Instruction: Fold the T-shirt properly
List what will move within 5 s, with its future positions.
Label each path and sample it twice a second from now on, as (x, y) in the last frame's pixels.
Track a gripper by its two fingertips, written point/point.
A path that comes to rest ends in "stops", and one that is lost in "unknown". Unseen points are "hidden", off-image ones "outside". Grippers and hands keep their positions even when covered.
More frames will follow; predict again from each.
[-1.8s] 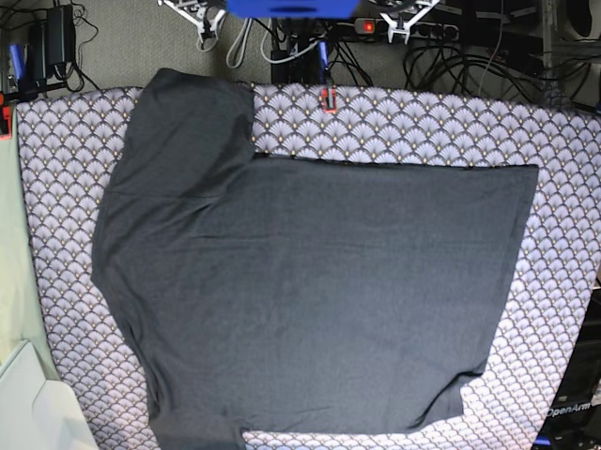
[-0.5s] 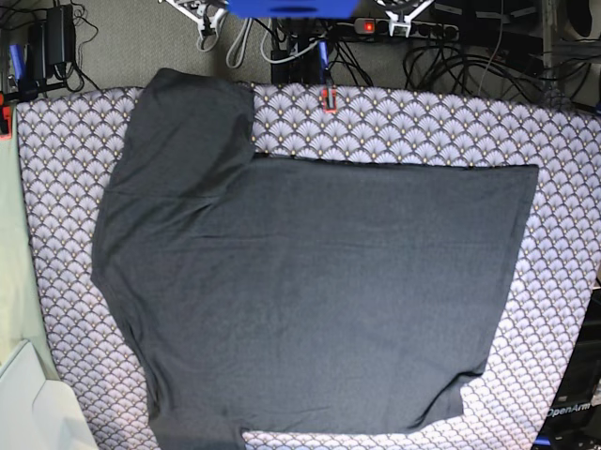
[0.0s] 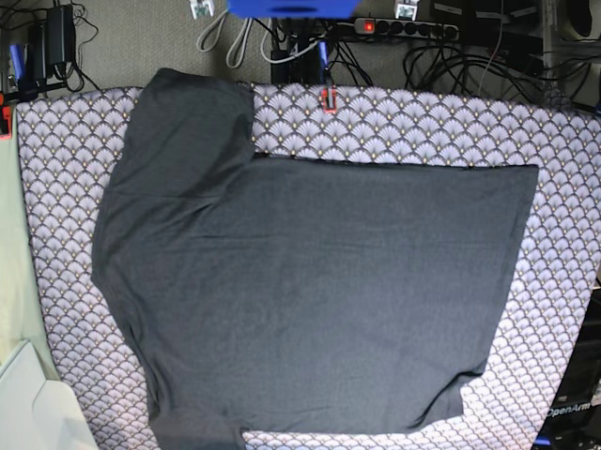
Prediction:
robot's left gripper: outside (431, 4)/(429, 4) (452, 43)/(451, 43) (503, 74)/(500, 74) (549, 111)/(523, 118) (553, 116)/(528, 123) (553, 116)/(528, 123) (561, 125)/(537, 134) (577, 146)/(558, 160) (576, 162)/(558, 177) (557, 180)/(538, 193)
robot's right gripper: outside outside (172, 25)/(170, 26) (161, 71)/(136, 75) (162, 106)/(137, 109) (147, 118)/(124, 118) (162, 100)/(141, 100) (152, 115)/(150, 115) (153, 112)/(151, 112) (156, 101)/(155, 101) (157, 101)/(155, 101)

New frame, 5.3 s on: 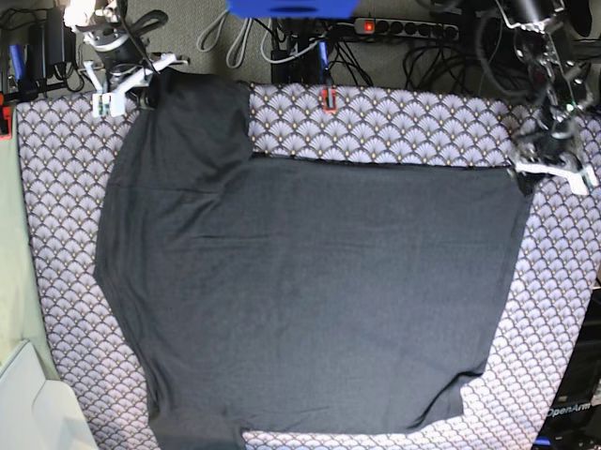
dark grey T-shirt: (293, 278) (293, 278) (293, 278) (293, 278) (293, 278) (293, 282) (295, 278) (299, 267) (302, 259) (300, 260) (297, 272)
robot's left gripper: (549, 177)/(531, 191) (550, 167)/(531, 181) (547, 165)/(529, 179) (539, 171)/(520, 185) (526, 180)/(525, 180) (525, 181)/(524, 182) (546, 163)/(544, 164) (562, 144)/(560, 145) (564, 138)/(563, 139) (565, 152)/(564, 152) (560, 186)/(558, 187)
robot's right gripper: (157, 101)/(155, 101) (157, 101)/(155, 101) (159, 105)/(157, 105) (159, 105)/(157, 105) (158, 106)/(157, 106) (127, 152)/(125, 152) (120, 131)/(118, 131) (110, 103)/(108, 103) (103, 94)/(102, 94) (103, 112)/(101, 112) (89, 160)/(87, 160)

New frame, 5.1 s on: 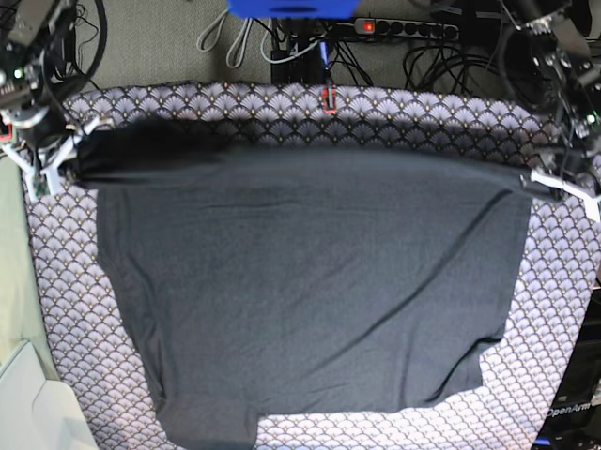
dark grey T-shirt: (297, 275) (298, 300) (299, 307) (298, 309) (298, 310) (298, 310) (298, 310) (298, 310) (298, 310) (298, 309) (299, 294)
robot's left gripper: (561, 194)/(560, 195) (552, 249)/(550, 249) (552, 274)/(550, 275) (536, 286)/(535, 286) (538, 292)/(536, 293) (550, 276)/(521, 288) (542, 224)/(514, 236) (528, 225)/(516, 231) (523, 228)/(520, 229) (525, 223)/(523, 224) (538, 219)/(535, 220)
robot's right gripper: (80, 173)/(79, 174) (91, 233)/(89, 233) (87, 262)/(85, 263) (101, 277)/(99, 277) (104, 275)/(102, 275) (107, 269)/(83, 274) (110, 231)/(86, 237) (110, 231)/(87, 237) (118, 200)/(95, 208) (114, 203)/(112, 204) (106, 175)/(103, 176)

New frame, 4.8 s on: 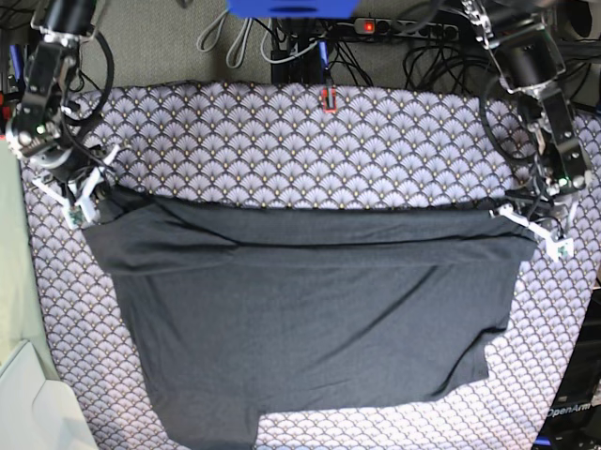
dark grey T-shirt: (299, 307) (300, 275) (297, 233) (295, 229) stops
robot's left gripper: (530, 220)/(527, 221) (556, 206)/(553, 207) (552, 157)/(549, 157) (548, 141)/(545, 141) (566, 141)/(533, 142) outside/(570, 239) (543, 328)/(514, 340) (520, 310)/(494, 325) (506, 295)/(479, 309) (496, 293)/(494, 295) (496, 293)/(494, 294)
robot's right gripper: (107, 191)/(105, 192) (79, 168)/(76, 170) (63, 121)/(60, 122) (65, 110)/(63, 111) (60, 93)/(40, 101) (24, 165)/(3, 170) (81, 214)/(59, 222) (82, 216)/(60, 224) (81, 219)/(60, 227) (70, 253)/(48, 260) (106, 302)/(87, 306)

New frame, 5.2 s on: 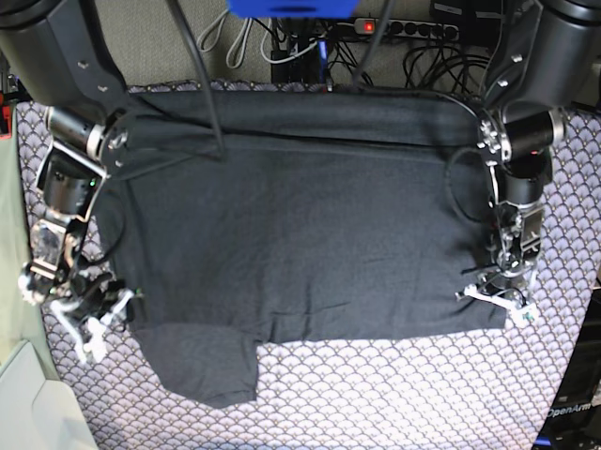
dark grey T-shirt: (294, 225) (294, 225) (294, 225) (294, 225) (294, 220) (294, 208) (294, 196) (294, 185) (294, 176) (293, 169) (293, 167)
robot's left gripper: (496, 294)/(494, 294) (500, 292)/(499, 293) (501, 291)/(499, 292) (501, 293)/(500, 293) (517, 301)/(515, 301) (521, 287)/(520, 287) (526, 265)/(525, 265) (539, 243)/(537, 244) (543, 229)/(542, 230) (538, 195)/(537, 195) (543, 175)/(528, 182)
robot's right gripper: (129, 313)/(110, 316) (130, 296)/(112, 296) (141, 288)/(124, 289) (132, 289)/(130, 289) (103, 293)/(101, 293) (96, 267)/(93, 268) (102, 220)/(100, 221) (96, 203)/(93, 204) (90, 176)/(88, 178) (91, 167)/(89, 168) (91, 157)/(82, 161)

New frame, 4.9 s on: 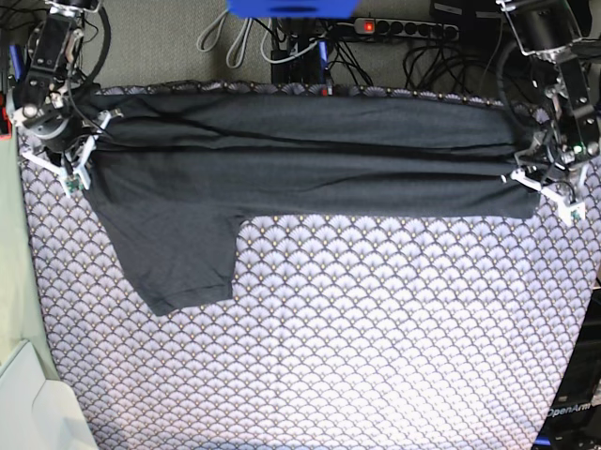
dark grey T-shirt: (293, 167) (293, 167) (293, 167) (293, 167) (293, 167) (293, 166) (296, 163) (302, 156) stops
robot's left gripper: (543, 178)/(528, 184) (544, 175)/(528, 181) (542, 172)/(526, 176) (544, 171)/(527, 175) (544, 171)/(528, 175) (544, 171)/(527, 175) (543, 168)/(526, 172) (544, 166)/(527, 170) (544, 162)/(528, 165) (542, 162)/(525, 165) (536, 162)/(519, 165)
robot's right gripper: (91, 158)/(86, 160) (68, 172)/(51, 179) (109, 259)/(92, 265) (127, 299)/(111, 302) (147, 273)/(132, 276) (134, 273)/(133, 273) (93, 246)/(92, 246) (95, 183)/(94, 184) (91, 152)/(90, 152) (124, 131)/(106, 136) (125, 131)/(105, 137)

